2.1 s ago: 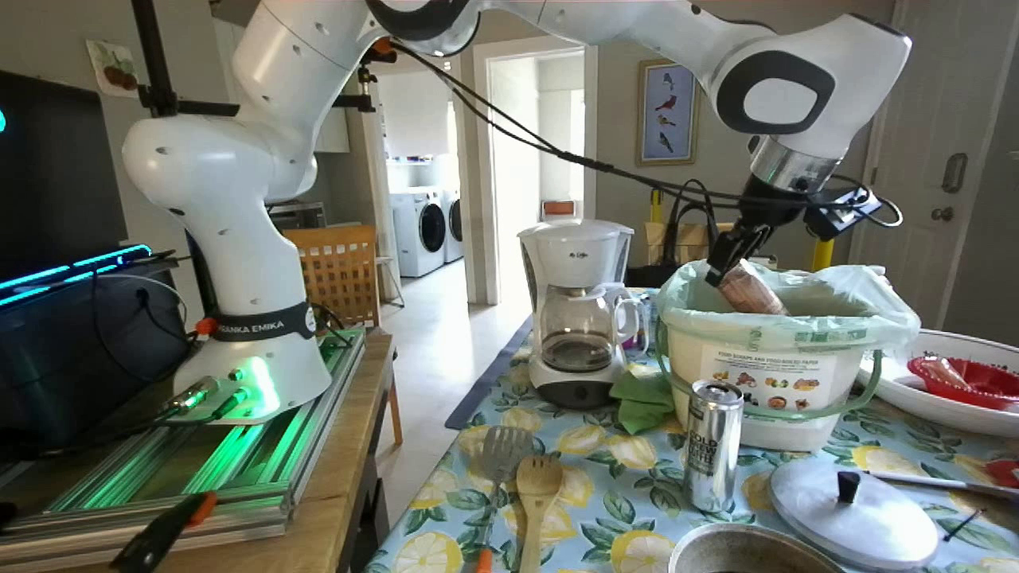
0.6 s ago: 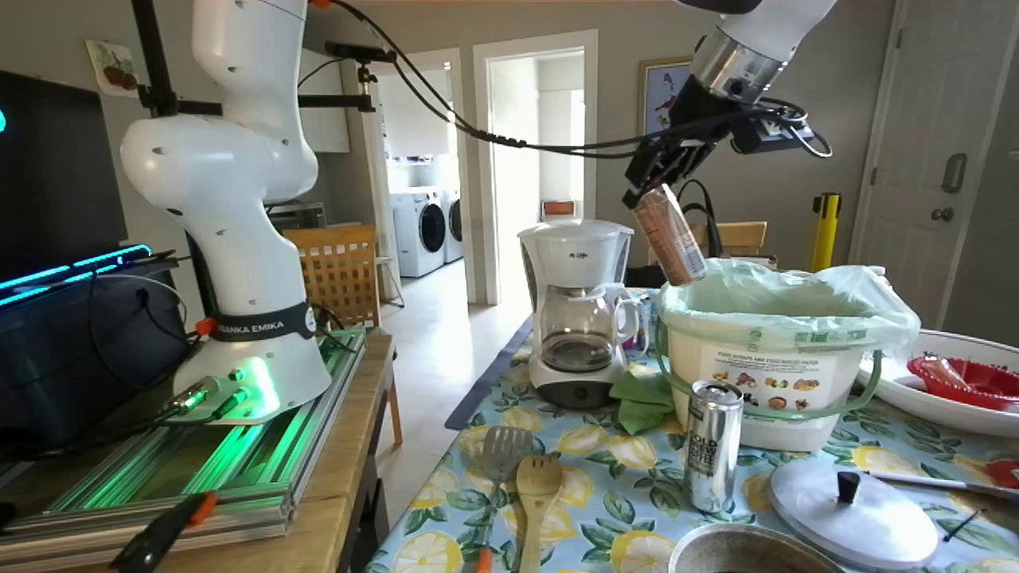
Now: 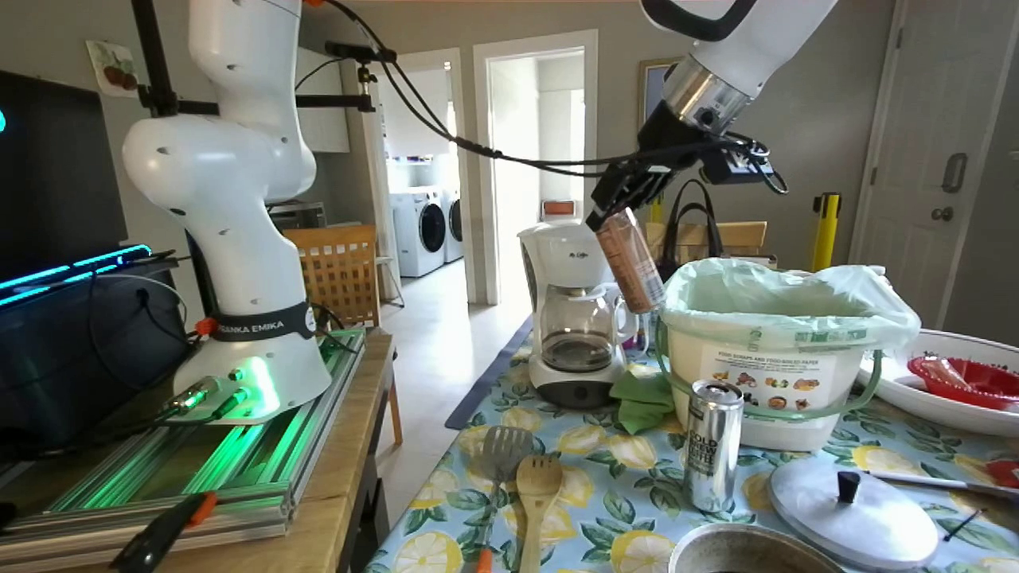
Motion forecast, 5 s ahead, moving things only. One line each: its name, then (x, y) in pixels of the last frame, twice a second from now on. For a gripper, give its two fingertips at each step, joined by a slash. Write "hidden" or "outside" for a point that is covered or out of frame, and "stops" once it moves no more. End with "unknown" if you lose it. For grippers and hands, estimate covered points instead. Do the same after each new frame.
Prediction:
orange drink can: (631, 261) (613, 280) (602, 299) (610, 320) (623, 335) (614, 345) (608, 358) (607, 373) (608, 383) (607, 390) (607, 395)
gripper: (613, 227)/(590, 229) (589, 248)/(570, 252) (579, 262)/(563, 267) (596, 286)/(578, 291) (598, 296)/(580, 302) (589, 300)/(574, 309) (586, 318)/(570, 327) (586, 333)/(571, 342) (587, 346)/(574, 355) (586, 351)/(574, 362) (586, 359)/(575, 371)

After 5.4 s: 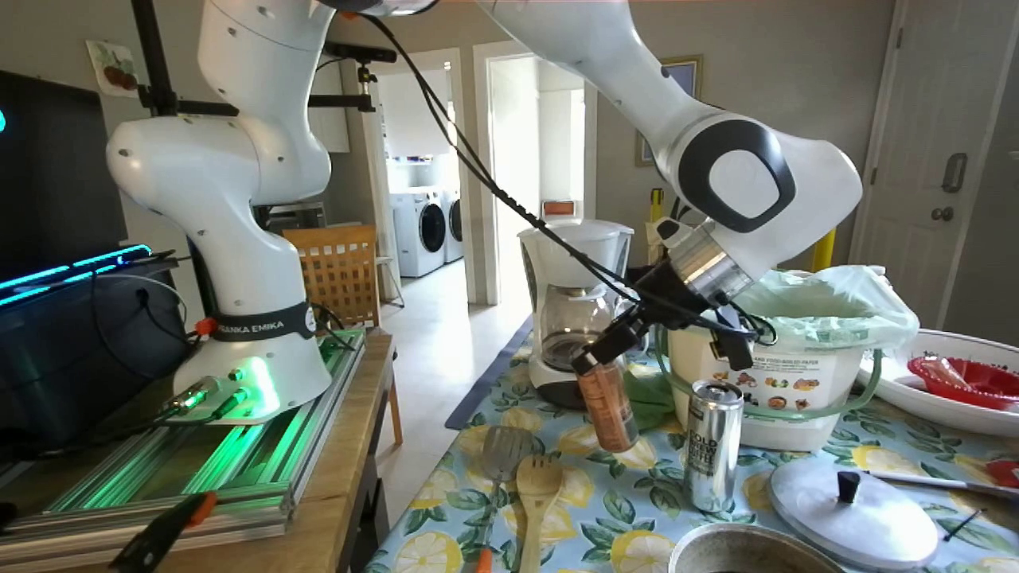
orange drink can: (607, 399) (611, 403) (616, 407) (619, 411) (621, 411) (619, 409) (616, 399) (592, 383) (577, 395) (577, 406) (583, 412)
gripper: (587, 359)/(575, 372) (590, 359)/(579, 372) (596, 364)/(587, 376) (597, 365)/(589, 377) (600, 366)/(591, 378) (601, 364)/(591, 375) (598, 358)/(588, 369) (579, 345)/(569, 357) (565, 352)/(554, 364) (562, 371)/(551, 381) (570, 371)/(560, 381)

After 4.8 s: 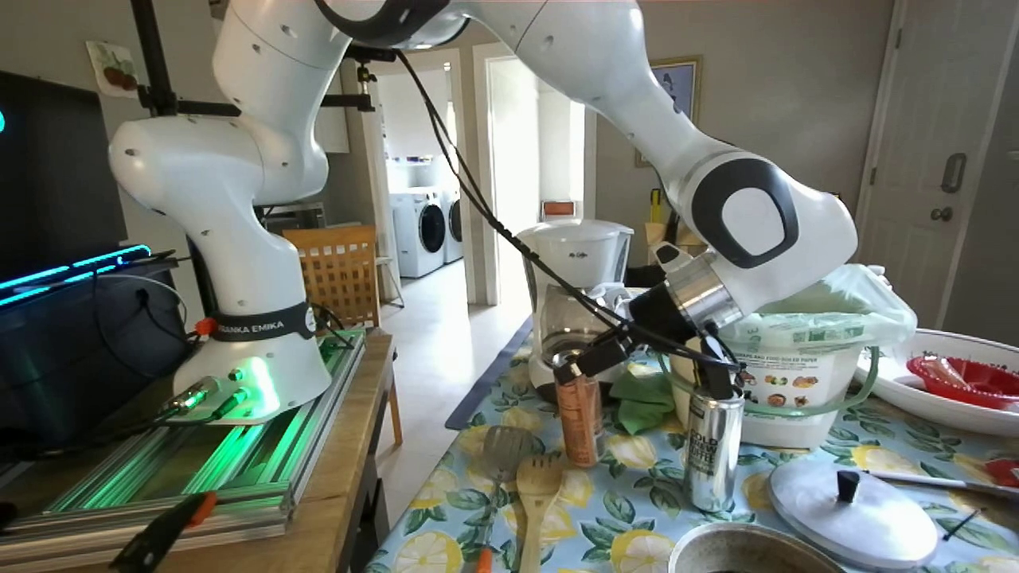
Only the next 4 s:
gripper: (567, 370)/(557, 380) (576, 371)/(564, 383) (586, 368)/(571, 385) (586, 367)/(570, 384) (585, 361)/(567, 378) (595, 349)/(576, 366) (607, 323)/(589, 336) (626, 303)/(608, 314) (628, 290)/(610, 297)

